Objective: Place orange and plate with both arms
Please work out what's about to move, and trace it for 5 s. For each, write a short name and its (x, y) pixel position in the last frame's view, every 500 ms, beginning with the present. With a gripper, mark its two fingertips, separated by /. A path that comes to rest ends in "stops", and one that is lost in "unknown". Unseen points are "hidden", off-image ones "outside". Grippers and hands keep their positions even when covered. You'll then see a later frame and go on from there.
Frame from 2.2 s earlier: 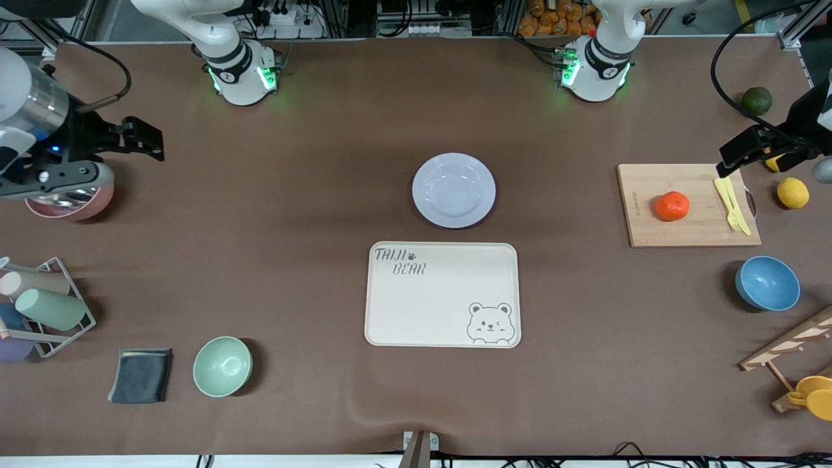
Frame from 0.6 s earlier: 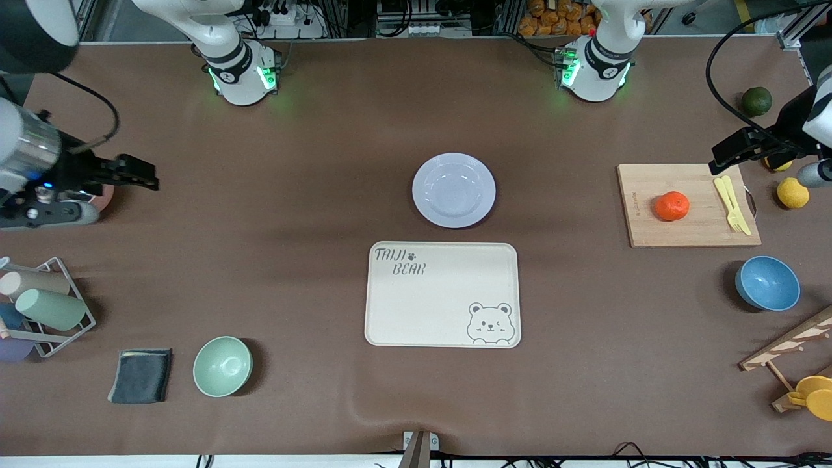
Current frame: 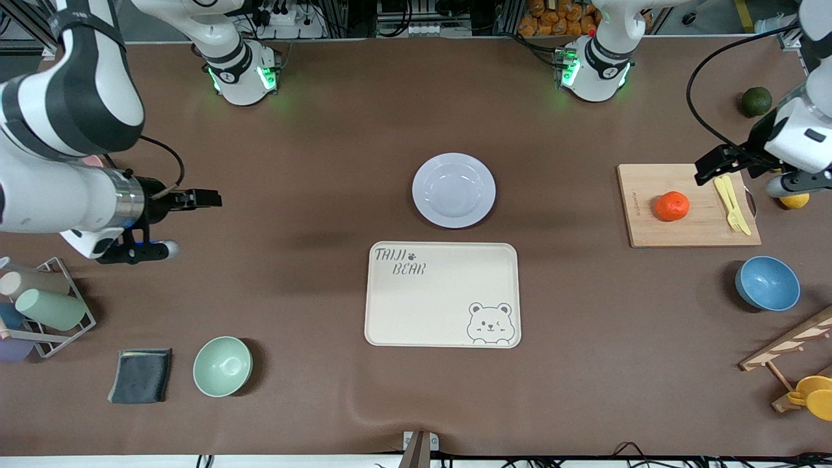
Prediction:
orange: (671, 205) (671, 205) (671, 205) (671, 205) (671, 205) (671, 205) (669, 206) (633, 207) (546, 198) (484, 191) (460, 192)
robot's left gripper: (699, 181)/(747, 174) (676, 184)/(715, 175) (670, 184)/(706, 176) (667, 200)/(701, 193) (658, 205)/(690, 198) (659, 208)/(691, 201) (660, 209)/(683, 204) (633, 210)/(659, 205) (532, 201)/(555, 189) (470, 193)/(491, 180) (452, 190)/(472, 177)
robot's right gripper: (178, 205)/(220, 201) (202, 211)/(240, 207) (218, 206)/(252, 204) (248, 215)/(276, 217) (268, 212)/(290, 213) (277, 216)/(295, 216) (287, 215)/(302, 214) (295, 213)/(307, 210) (295, 213)/(307, 210) (318, 215)/(332, 212) (339, 210)/(352, 206)

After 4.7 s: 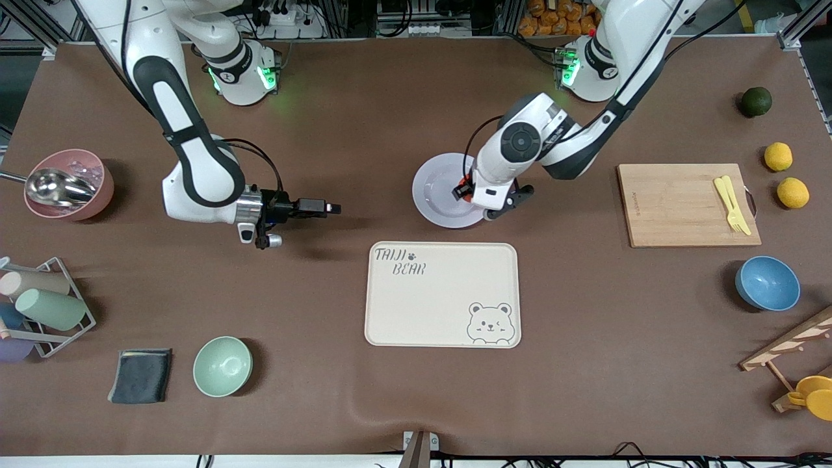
orange: (469, 190) (456, 192) hidden (454, 198) (454, 198) (454, 198) (454, 198) (456, 198) (460, 203) (464, 216) (464, 230)
white plate: (454, 190) (454, 190) (454, 190) (454, 190) (454, 190) (454, 190) (454, 190) (456, 190) (460, 195) (464, 205) (464, 216)
robot's left gripper: (460, 193)/(481, 180) (451, 194)/(470, 180) (441, 204)/(464, 186) (443, 219)/(468, 198) (471, 238)/(496, 214) (524, 273)/(556, 251) (543, 275)/(579, 253) (603, 269)/(644, 253) (686, 221)/(733, 210) (714, 186)/(764, 178) (722, 178)/(774, 173)
robot's right gripper: (328, 213)/(342, 209) (348, 209)/(361, 205) (367, 202)/(379, 199) (387, 196)/(398, 192) (403, 194)/(413, 191) (411, 191)/(421, 187) (418, 189)/(426, 186) (424, 185)/(428, 183) (429, 188)/(431, 188) (433, 195)/(434, 195) (436, 196)/(437, 196)

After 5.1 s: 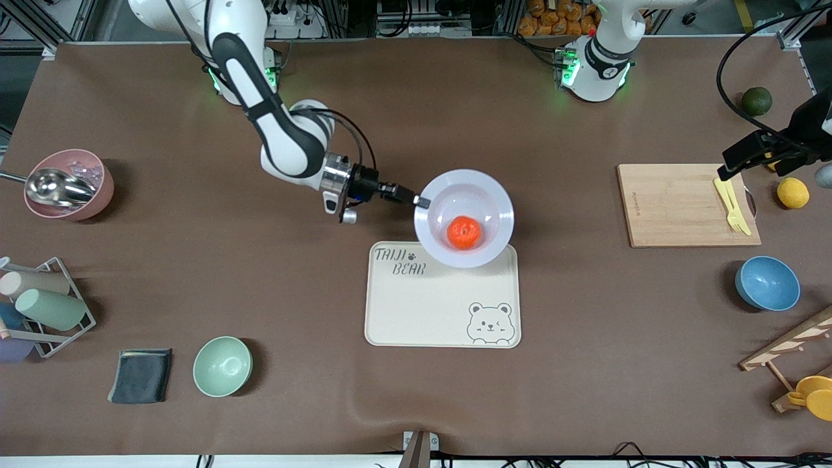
orange: (464, 233) (446, 268) (448, 279) (450, 290) stops
white plate: (464, 218) (446, 254) (448, 265) (450, 276) stops
robot's right gripper: (430, 204)/(431, 204) (413, 239)/(414, 239) (418, 257)/(419, 257) (421, 265)/(422, 265) (417, 266)/(421, 266) (412, 268)/(416, 268) (411, 267)/(416, 268) (408, 264)/(416, 268) (401, 267)/(410, 273) (386, 264)/(397, 271) (347, 258)/(362, 266)

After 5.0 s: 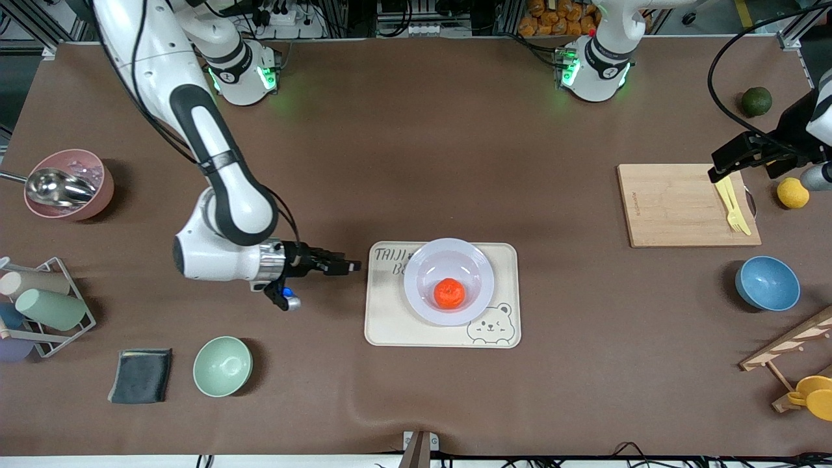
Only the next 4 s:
robot's left gripper: (713, 178)/(767, 174) (713, 178)/(767, 174) (715, 173)/(769, 168) (716, 168)/(770, 164) (720, 168)/(774, 163) (727, 169)/(780, 163) (728, 167)/(782, 162) (734, 160)/(790, 156) (729, 164)/(784, 161)
robot's right gripper: (345, 258)/(360, 265) (279, 242)/(301, 249) (216, 228)/(241, 235) (161, 221)/(191, 223) (112, 204)/(150, 204) (63, 179)/(109, 179) (65, 179)/(112, 178) (55, 179)/(105, 178) (57, 180)/(106, 178)

